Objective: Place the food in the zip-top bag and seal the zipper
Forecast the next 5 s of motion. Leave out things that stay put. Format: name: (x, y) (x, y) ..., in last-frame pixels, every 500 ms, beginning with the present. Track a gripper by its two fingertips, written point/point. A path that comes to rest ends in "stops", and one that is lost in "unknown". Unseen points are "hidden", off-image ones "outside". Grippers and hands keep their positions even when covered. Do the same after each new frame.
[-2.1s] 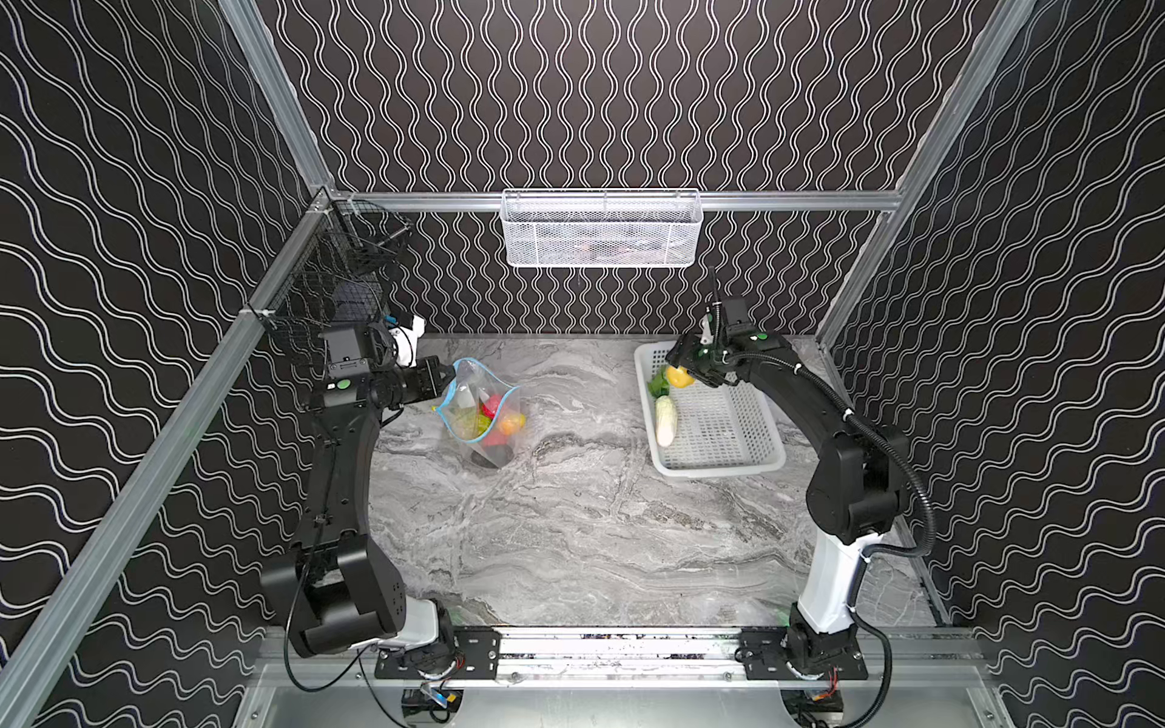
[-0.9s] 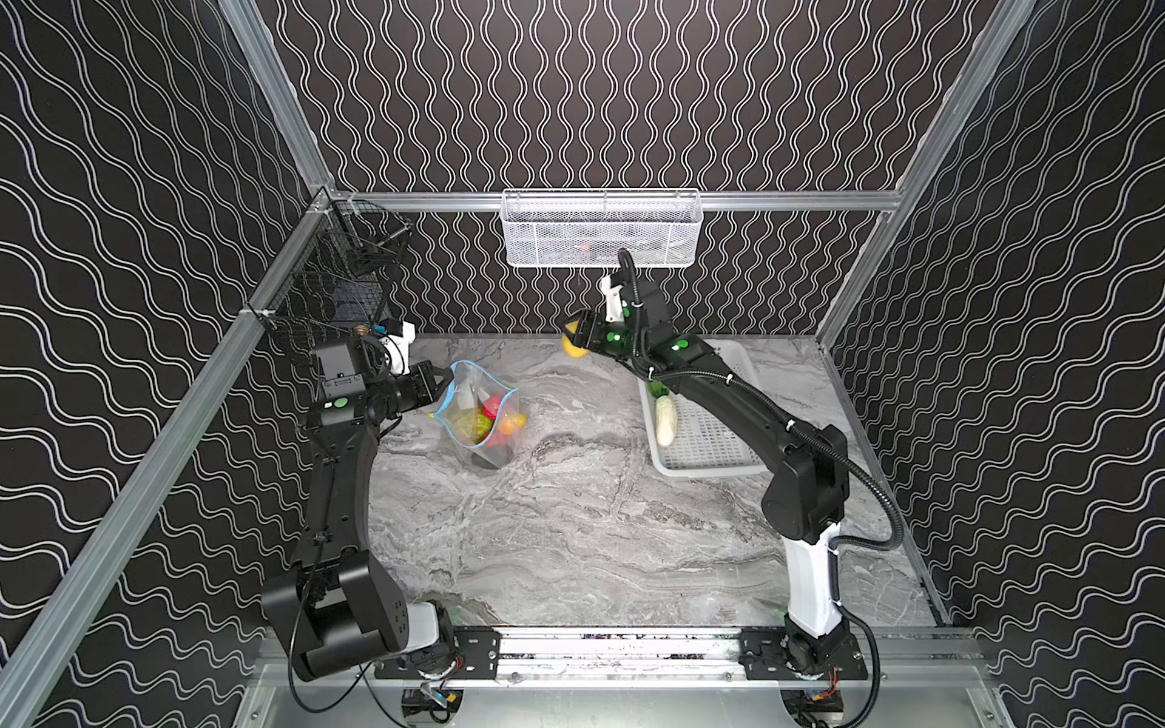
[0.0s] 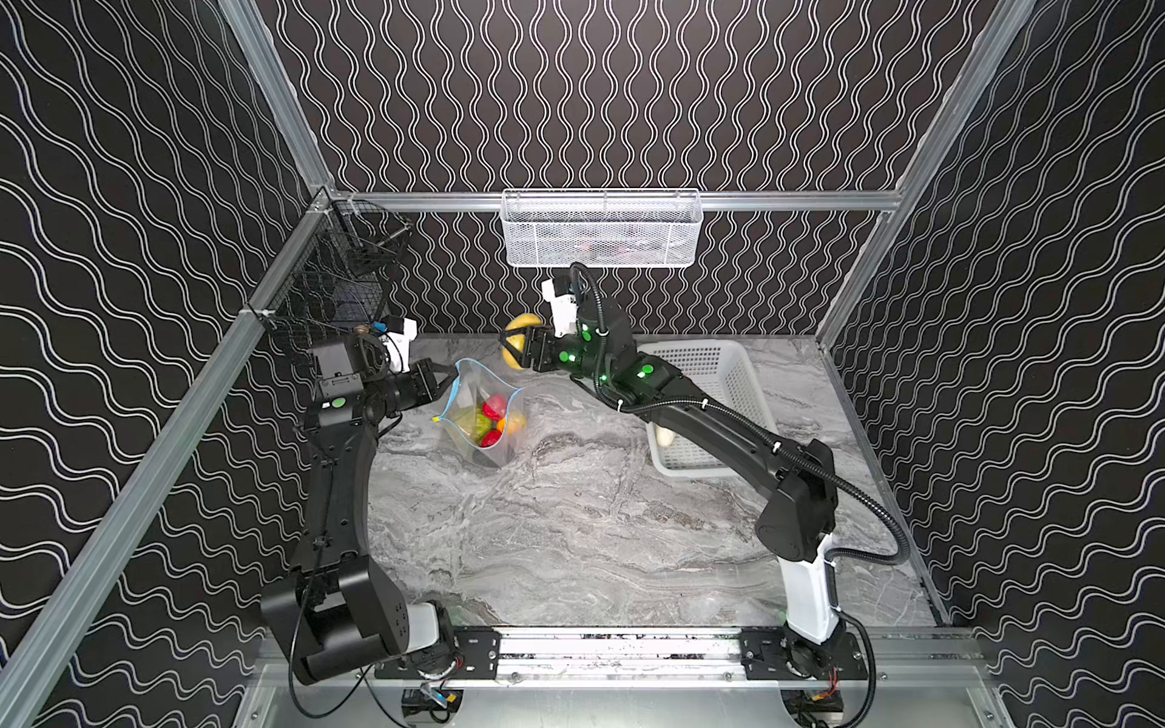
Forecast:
yellow mango: (522, 340) (493, 351) (482, 369) (481, 378) (483, 397) (493, 439) stops
robot's right gripper: (501, 338)/(525, 335) (471, 357)/(496, 347) (461, 380)/(486, 365) (460, 394)/(487, 375) (458, 392)/(492, 368) (456, 388)/(496, 360) (488, 348)/(531, 327) (550, 331)/(591, 325) (602, 345)/(642, 344) (630, 373)/(669, 376) (652, 398)/(692, 402)

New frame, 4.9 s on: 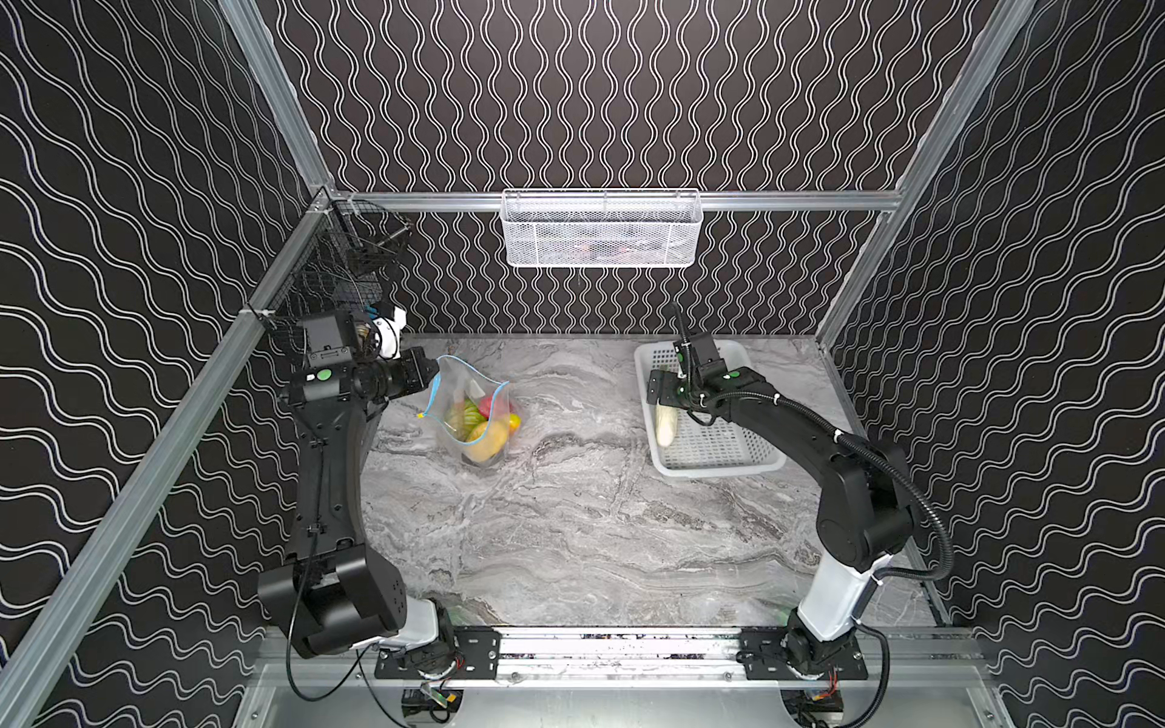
white radish with green leaves: (664, 413) (666, 413) (670, 413) (679, 412) (680, 414) (680, 413) (679, 408) (677, 403) (683, 386) (680, 371) (649, 369)
robot's left gripper: (438, 367)/(438, 367) (440, 363)/(440, 363) (441, 361)/(441, 361) (440, 362)/(440, 362) (439, 360)/(439, 360) (440, 361)/(440, 361) (440, 361)/(440, 361) (439, 361)/(439, 361) (438, 360)/(438, 360) (445, 359)/(445, 359) (463, 351)/(463, 351)
robot's right gripper: (649, 391)/(689, 395) (659, 413)/(694, 415) (660, 419)/(694, 421) (678, 412)/(711, 414) (687, 373)/(724, 374) (678, 407)/(710, 410) (669, 425)/(694, 429) (672, 420)/(687, 421) (677, 402)/(694, 404) (676, 385)/(692, 388) (649, 378)/(665, 380)

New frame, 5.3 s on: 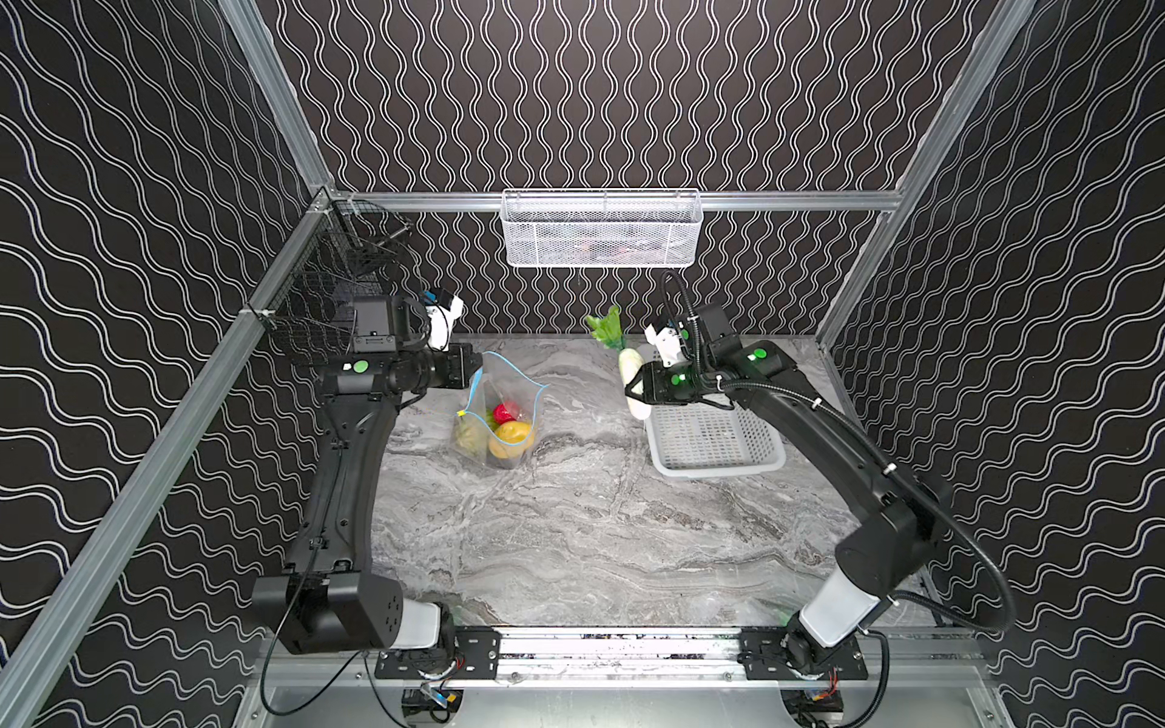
yellow mango: (512, 437) (526, 444) (530, 450) (537, 454) (544, 459) (550, 454) (553, 437) (544, 427) stops
white radish with green leaves: (626, 369) (609, 400) (590, 432) (574, 442) (559, 438) (552, 421) (540, 406) (529, 395) stops
clear zip-top bag with blue zipper: (501, 413) (511, 420) (515, 425) (521, 429) (525, 435) (529, 432) (530, 417) stops
yellow-green vegetable: (471, 435) (479, 436) (481, 437) (484, 438) (489, 440) (493, 439) (496, 433) (490, 425) stops
red fruit: (506, 415) (513, 419) (517, 424) (524, 429) (530, 435) (531, 437) hidden hidden hidden hidden hidden
dark avocado: (501, 457) (512, 461) (515, 465) (521, 467) (527, 470) (532, 465) (536, 449) (529, 439) stops
robot's left gripper: (482, 361)/(482, 361) (505, 371)/(505, 371) (519, 381)/(519, 381) (524, 387)/(524, 387) (532, 400)/(532, 401) (541, 400)/(541, 400) (539, 395)/(539, 395) (528, 378)/(528, 378) (523, 373)/(523, 373) stops
robot's right gripper: (626, 393)/(641, 393) (610, 428)/(626, 424) (603, 464)/(619, 459) (580, 469)/(596, 465) (559, 454)/(576, 452) (546, 432)/(561, 435) (531, 408)/(545, 412) (512, 389)/(527, 393) (514, 372)/(537, 379) (522, 376)/(554, 385) (526, 376)/(551, 382)

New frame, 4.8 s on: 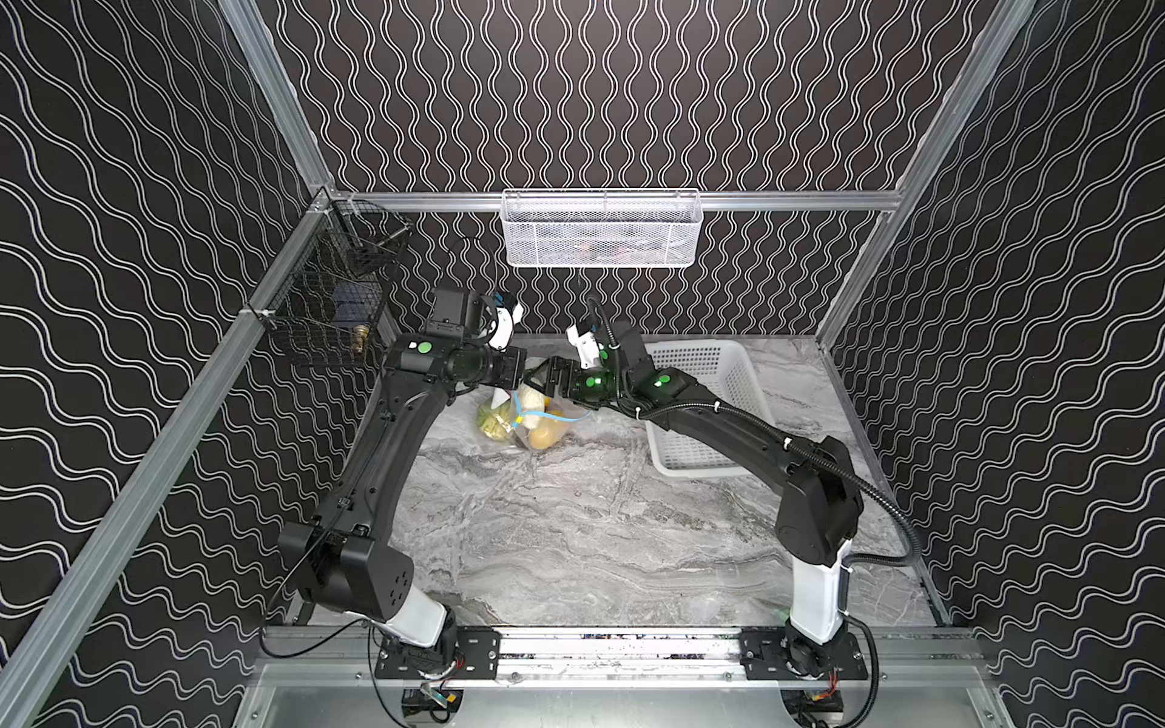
robot's right gripper: (526, 382)/(557, 389) (530, 375)/(554, 380) (539, 375)/(571, 364) (533, 391)/(569, 360) (531, 444)/(551, 394) (525, 454)/(529, 415) (516, 444)/(514, 416) (514, 441)/(510, 418) (516, 432)/(512, 416) (511, 430)/(507, 417) (509, 420)/(509, 420)

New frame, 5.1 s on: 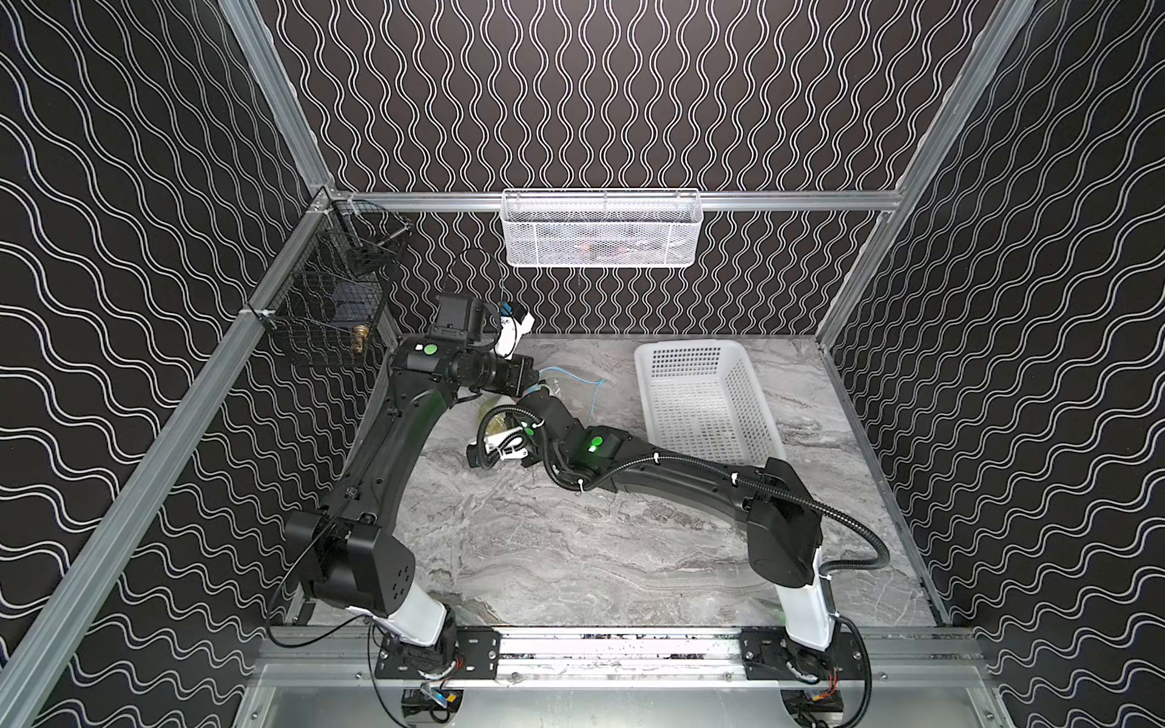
white radish with green leaves: hidden hidden hidden hidden hidden hidden hidden (542, 391) (548, 404) (552, 410) (560, 412)
clear zip-top bag with blue zipper: (539, 411) (537, 409) (537, 411) (537, 409) (537, 400) (537, 399) (527, 400) (514, 405) (516, 412) (523, 416) (531, 421)
yellow-green vegetable: (497, 420) (497, 420) (497, 420) (497, 420) (498, 422) (502, 426) (496, 428) (482, 431) (481, 432) (487, 439) (497, 449)
dark avocado: hidden hidden hidden hidden hidden (533, 438) (526, 434) (507, 438) (499, 447) (506, 453) (521, 460)
small yellow-orange fruit: hidden hidden hidden hidden hidden hidden hidden (538, 435) (534, 448) (540, 451) (552, 455)
robot's left gripper: (537, 378)/(537, 378) (535, 374)/(535, 374) (535, 375)/(535, 375) (534, 374)/(534, 374) (495, 346)/(533, 352) (433, 360)/(479, 364) (435, 391)/(475, 406) (447, 367)/(483, 389) (453, 359)/(487, 384) (474, 358)/(500, 391) (488, 357)/(511, 391)
robot's right gripper: (509, 418)/(509, 418) (514, 426)/(508, 401) (519, 433)/(509, 403) (515, 405)/(515, 405) (517, 402)/(517, 401) (524, 390)/(525, 389) (495, 367)/(495, 366) (486, 337)/(487, 336) (493, 355)/(493, 355) (501, 364)/(501, 364) (504, 366)/(504, 366)

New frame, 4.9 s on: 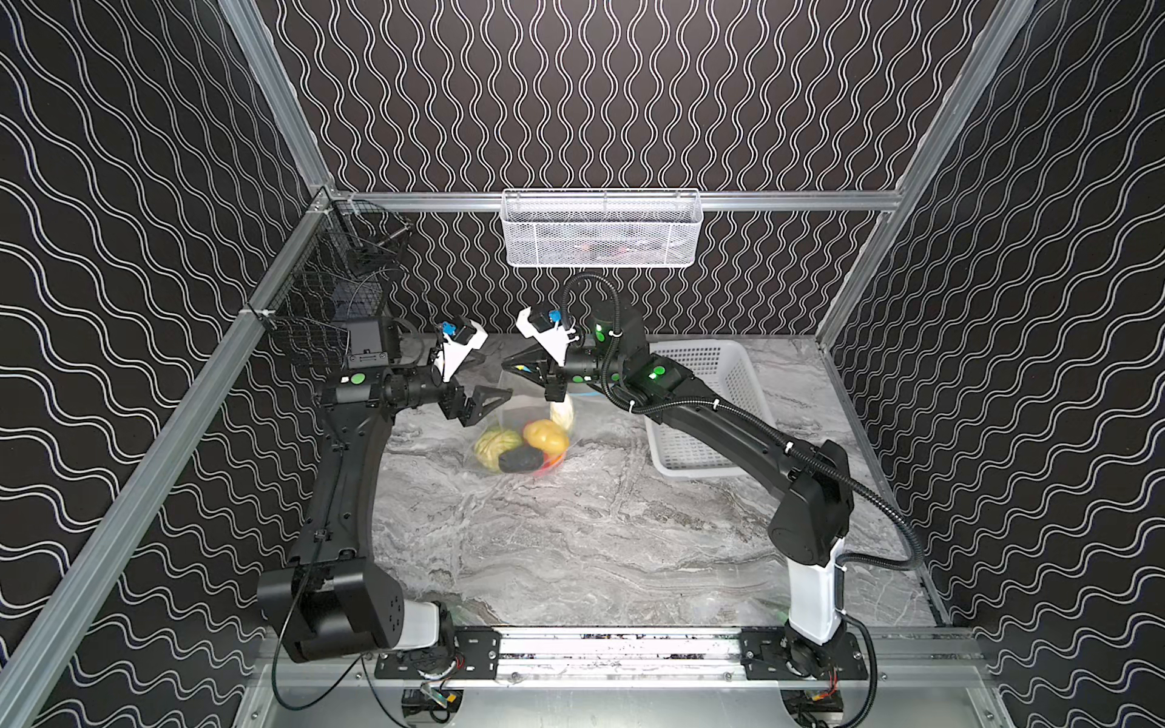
robot's left gripper: (486, 360)/(510, 394) (508, 360)/(526, 388) (520, 379)/(520, 379) (520, 379)/(520, 379) (520, 378)/(520, 378) (525, 379)/(525, 379) (525, 380)/(525, 380) (525, 380)/(525, 380) (523, 374)/(530, 384) (526, 373)/(527, 374) (526, 371)/(526, 371)
robot's right gripper: (504, 366)/(504, 365) (502, 369)/(502, 369) (515, 371)/(517, 358) (524, 370)/(526, 357) (521, 371)/(523, 362) (521, 371)/(522, 363) (523, 375)/(525, 365) (527, 370)/(528, 364) stops

